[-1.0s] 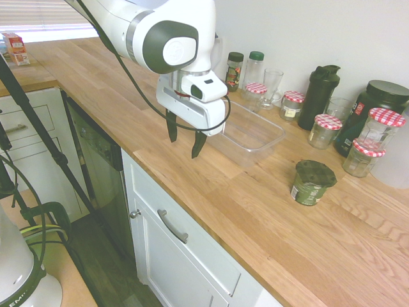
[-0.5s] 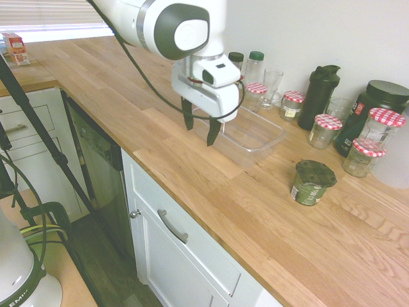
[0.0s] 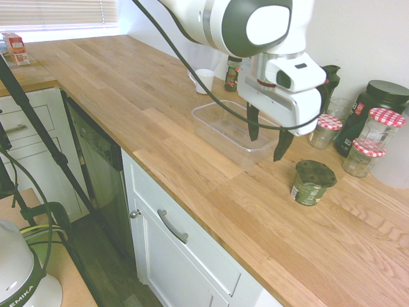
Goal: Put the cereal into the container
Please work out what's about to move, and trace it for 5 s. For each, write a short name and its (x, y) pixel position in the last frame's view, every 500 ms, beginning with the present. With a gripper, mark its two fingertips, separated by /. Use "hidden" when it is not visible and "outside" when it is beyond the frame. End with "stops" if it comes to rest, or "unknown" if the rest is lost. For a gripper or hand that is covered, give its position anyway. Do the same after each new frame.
green cereal cup: (313, 182) (313, 182) (313, 182) (313, 181) (312, 158) (309, 116) (270, 88) (236, 98) (235, 111) (236, 116) (236, 117)
gripper: (276, 156)/(254, 137) (292, 188)/(271, 166) (299, 202)/(283, 180) (312, 199)/(297, 178) (316, 198)/(301, 176) (325, 152)/(310, 136) (271, 92)/(257, 82) (240, 112)/(227, 103) (242, 124)/(230, 115) (241, 127)/(229, 118) (241, 128)/(229, 119)

